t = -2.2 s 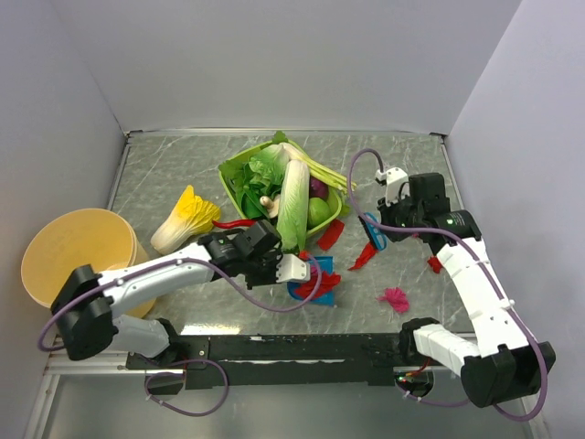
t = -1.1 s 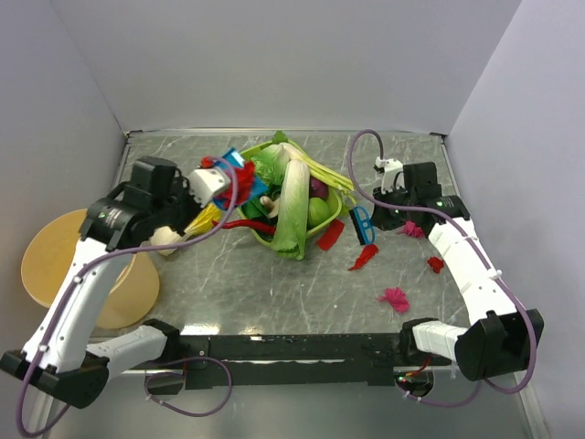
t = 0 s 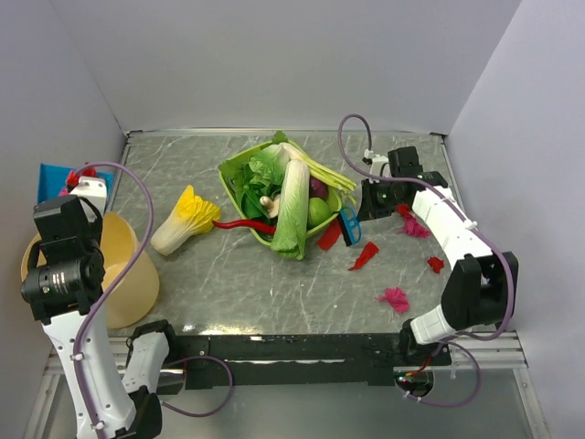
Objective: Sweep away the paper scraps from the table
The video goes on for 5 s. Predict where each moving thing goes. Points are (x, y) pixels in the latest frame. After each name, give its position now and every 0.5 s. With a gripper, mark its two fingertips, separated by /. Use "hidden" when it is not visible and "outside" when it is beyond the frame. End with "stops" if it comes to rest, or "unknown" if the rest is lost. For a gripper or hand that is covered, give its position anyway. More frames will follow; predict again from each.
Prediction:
blue dustpan: (73, 187) (57, 227) (51, 250) (52, 249) (47, 193) (138, 160) (258, 242) (261, 299) (264, 309) (266, 306) (268, 302)
blue hand brush: (349, 226) (347, 225) (347, 224) (347, 225) (353, 215) (370, 210) (386, 246) (399, 287) (366, 262) hidden hidden
crumpled pink paper scrap: (395, 298) (395, 298) (395, 298) (395, 298) (395, 298) (395, 298) (395, 300) (397, 306) (375, 302) stops
bunched red paper scraps: (75, 183) (64, 228) (55, 258) hidden hidden (119, 273) hidden (119, 273) stops
robot's left gripper: (69, 245)/(73, 246) (48, 278)/(52, 278) (27, 292)/(30, 295) (22, 290)/(24, 293) outside/(1, 246) (105, 166)/(107, 168) (229, 265)/(229, 268) (223, 297)/(222, 300) (225, 300)/(224, 302) (229, 300)/(229, 302) (232, 298)/(232, 300)
robot's right gripper: (359, 218)/(360, 218) (356, 215)/(357, 215) (356, 216)/(356, 215) (356, 216)/(356, 216) (358, 213)/(359, 213) (382, 192)/(382, 191) (395, 257)/(396, 256) (407, 285)/(408, 285) (377, 246)/(377, 245) (392, 241)/(392, 240) (349, 231)/(349, 230)

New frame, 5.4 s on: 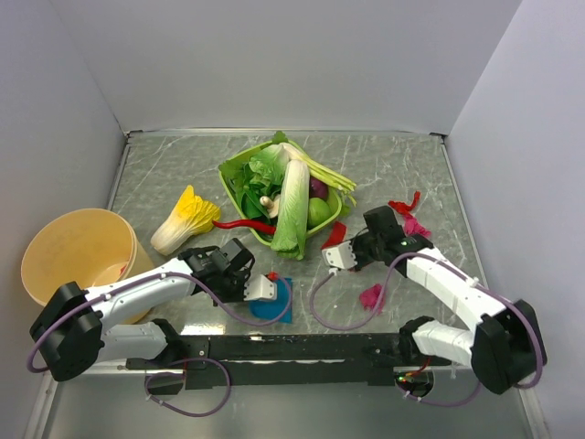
blue dustpan: (270, 300) (270, 300) (270, 300) (271, 296) (276, 290) (280, 286) (281, 284) stops
blue hand brush: hidden hidden (367, 304) (350, 266) (346, 250) hidden hidden (351, 239) (367, 238) (375, 243) (376, 251)
flat red paper strip: (335, 237) (336, 240) (337, 242) (336, 242) (332, 242) (331, 242) (329, 245) (330, 256) stops
crumpled pink paper scrap: (372, 297) (374, 300) (375, 301) (345, 273) (328, 261) (328, 261) (328, 261) (328, 273) stops
robot's left gripper: (232, 297)/(232, 299) (232, 297)/(232, 300) (232, 298)/(232, 300) (231, 298)/(230, 301) (242, 290)/(242, 292) (246, 282)/(248, 293) (235, 289)/(236, 301) (238, 292)/(238, 300) (241, 293)/(241, 293) (235, 289)/(235, 289) (241, 291)/(242, 303)
robot's right gripper: (354, 245)/(354, 244) (382, 272)/(382, 272) (380, 299)/(379, 298) (345, 242)/(345, 241) (357, 244)/(357, 243) (355, 229)/(356, 228) (352, 236)/(352, 236) (352, 243)/(352, 243) (381, 226)/(382, 226) (380, 237)/(381, 237) (381, 245)/(382, 244)

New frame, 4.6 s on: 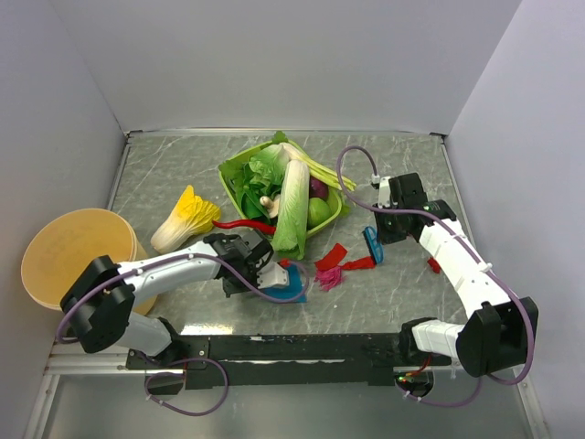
blue dustpan: (282, 283) (285, 285) (286, 282) (288, 281) (306, 273) (308, 271) (314, 267) (314, 268) (300, 279) (307, 278) (315, 274)
blue hand brush: (373, 245) (377, 253) (381, 253) (364, 257) (337, 263) (344, 258) (364, 258) (374, 240) (357, 259) (339, 264) (344, 251)
flat red paper strip: (331, 257) (331, 257) (331, 257) (325, 256) (317, 253) (317, 247) (319, 245) (317, 247) (315, 262) stops
twisted red paper strip: (357, 264) (357, 264) (357, 264) (347, 265) (325, 267) (326, 262) (335, 253) (332, 256) (327, 264) (320, 274) (315, 277)
crumpled pink paper scrap: (328, 277) (328, 277) (328, 277) (324, 278) (324, 279) (326, 274) (338, 271) (342, 277) (339, 278) (334, 278) (345, 274)
robot's left gripper: (237, 290)/(237, 291) (242, 292)/(243, 302) (245, 291)/(245, 291) (246, 285)/(246, 285) (264, 276)/(264, 277) (271, 274)/(271, 275) (277, 271)/(277, 271) (275, 272)/(275, 273) (254, 277)/(254, 277) (270, 276)/(270, 277) (275, 278)/(275, 278)
robot's right gripper: (379, 239)/(380, 239) (383, 245)/(383, 245) (386, 246)/(387, 245) (371, 246)/(372, 246) (341, 251)/(341, 251) (352, 250)/(352, 250) (372, 249)/(372, 249) (384, 237)/(385, 236) (373, 254)/(373, 254) (347, 252)/(348, 252) (349, 246)/(350, 246)

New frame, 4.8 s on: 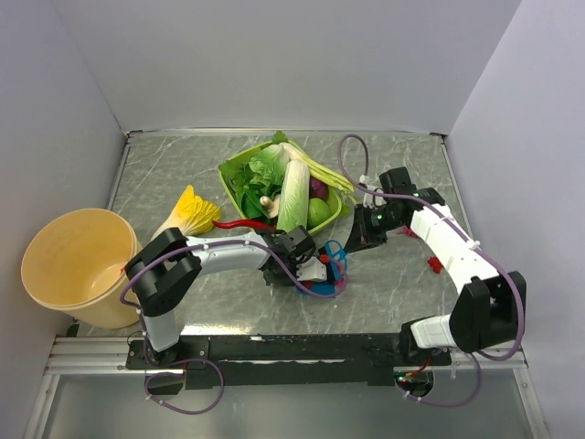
blue dustpan: (315, 275) (313, 273) (313, 273) (323, 271) (327, 270) (331, 272) (342, 271) (355, 263) (353, 259) (354, 256) (376, 255)
blue hand brush: (335, 261) (358, 246) (366, 268) (347, 266) (369, 248) (391, 236) (403, 223) (410, 213) (412, 209) stops
flat red paper strip: (320, 265) (318, 264) (319, 264) (327, 261) (327, 260) (331, 261) (344, 261) (357, 253) (355, 251) (356, 249) (347, 257)
twisted red paper strip: (315, 278) (314, 275) (314, 275) (320, 277) (320, 277) (322, 278) (333, 276) (345, 269) (343, 266) (344, 264) (366, 263)
crumpled pink paper scrap: (339, 277) (352, 270) (349, 270) (330, 276) (332, 272) (335, 273) (345, 273) (359, 266) (357, 263) (360, 261) (382, 260)
long green napa cabbage: (292, 209) (292, 209) (293, 208) (294, 207) (294, 207) (296, 207) (300, 207) (304, 206) (304, 206) (305, 206) (312, 202)
robot's left gripper: (275, 278)/(275, 278) (273, 279)/(273, 279) (274, 277)/(274, 277) (283, 274)/(283, 274) (287, 274)/(287, 274) (290, 273)/(290, 273) (299, 267)/(299, 267) (314, 256)/(314, 256) (308, 252)/(308, 252) (310, 249)/(310, 249) (333, 247)/(333, 247)
robot's right gripper: (346, 249)/(347, 249) (377, 234)/(378, 234) (373, 256)/(374, 256) (356, 257)/(357, 257) (376, 243)/(377, 243) (404, 229)/(404, 229) (412, 218)/(413, 219) (419, 209)/(420, 210) (424, 203)/(424, 204) (422, 203)/(423, 204) (426, 207)/(427, 207)

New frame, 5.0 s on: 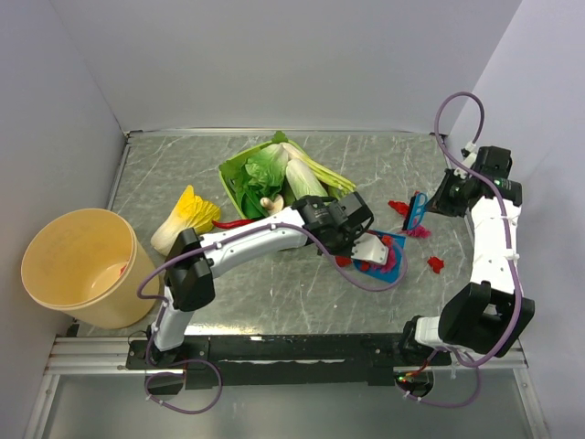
blue dustpan: (378, 255) (354, 271) (311, 289) (301, 286) (309, 277) (320, 272) (336, 257) (352, 242) (360, 231) (290, 184) (206, 169)
blue hand brush: (415, 211) (412, 216) (390, 225) (372, 231) (349, 249) (337, 265) (358, 238) (379, 211) (396, 194) (396, 207) (392, 219)
flat red paper strip: (346, 258) (342, 247) (342, 247) (342, 247) (336, 256) (328, 266) (340, 251) (353, 236) (358, 223) (283, 175) (187, 163)
twisted red paper strip: (368, 263) (345, 275) (302, 292) (294, 291) (302, 286) (314, 282) (330, 268) (346, 255) (354, 244) (282, 198) (206, 187)
crumpled pink paper scrap: (384, 260) (361, 273) (319, 290) (313, 286) (319, 280) (320, 284) hidden hidden hidden (266, 190) (204, 193)
long green napa cabbage: (313, 202) (302, 208) (295, 209) (292, 209) (293, 209) (295, 208) (299, 208) (302, 207) (304, 207) (294, 210) (291, 211)
robot's left gripper: (334, 247)/(334, 248) (311, 258)/(310, 259) (263, 278)/(263, 278) (255, 282)/(255, 282) (266, 278)/(266, 278) (276, 278)/(276, 279) (291, 266)/(291, 266) (303, 261)/(303, 261) (319, 235)/(319, 235) (258, 217)/(258, 218) (164, 211)/(164, 212)
robot's right gripper: (427, 207)/(428, 207) (425, 211)/(426, 211) (399, 220)/(400, 220) (378, 224)/(378, 224) (350, 244)/(350, 244) (338, 254)/(338, 254) (354, 235)/(354, 235) (384, 205)/(385, 205) (408, 188)/(409, 188) (408, 198)/(409, 198) (402, 213)/(402, 213)

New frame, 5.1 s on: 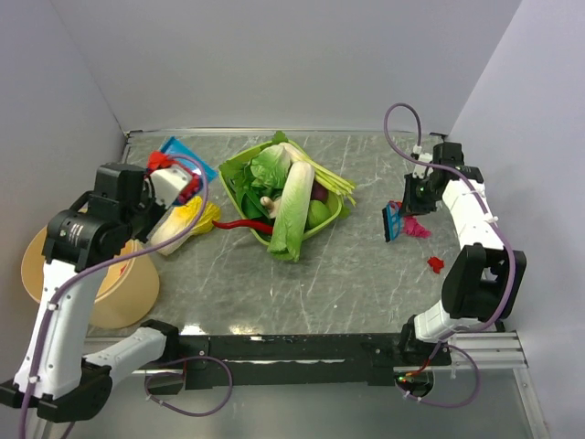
blue dustpan: (186, 168) (104, 185) (46, 237) (25, 258) (17, 249) (36, 144) (233, 164) (276, 213) (287, 259) (319, 270) (334, 276)
blue hand brush: (391, 221) (386, 223) (383, 223) (381, 223) (381, 222) (388, 204) hidden hidden hidden hidden (440, 210)
flat red paper strip: (165, 164) (83, 183) (40, 226) (35, 257) (106, 279) (103, 282) hidden hidden hidden hidden (103, 282)
twisted red paper strip: (189, 187) (83, 202) (32, 249) hidden (112, 271) (111, 273) (111, 273) hidden hidden hidden (111, 273)
crumpled pink paper scrap: (186, 194) hidden (42, 260) hidden (113, 265) (113, 265) (113, 265) hidden hidden hidden (113, 265)
wrinkled pink paper scrap: (415, 228) (415, 228) (415, 228) (415, 228) (415, 228) (415, 228) (415, 228) hidden hidden (426, 252) (426, 252)
V-shaped red paper scrap: (405, 205) (405, 205) (405, 205) (405, 205) (405, 205) (405, 205) (405, 205) (409, 219) (414, 232) stops
robot's left gripper: (145, 217)/(145, 217) (78, 241)/(78, 241) (25, 297)/(25, 298) outside outside outside (189, 164)/(189, 164) (239, 244)/(239, 244) (235, 260)/(235, 261) (277, 266)/(277, 266) (292, 275)/(292, 275)
robot's right gripper: (401, 214)/(401, 214) (395, 218)/(396, 218) (393, 213)/(394, 214) (392, 213)/(393, 213) (391, 212)/(392, 213) (399, 196)/(400, 196) (421, 171)/(421, 170) (414, 204)/(414, 203) (421, 241)/(421, 240) (439, 230)/(439, 229) (438, 205)/(438, 205)

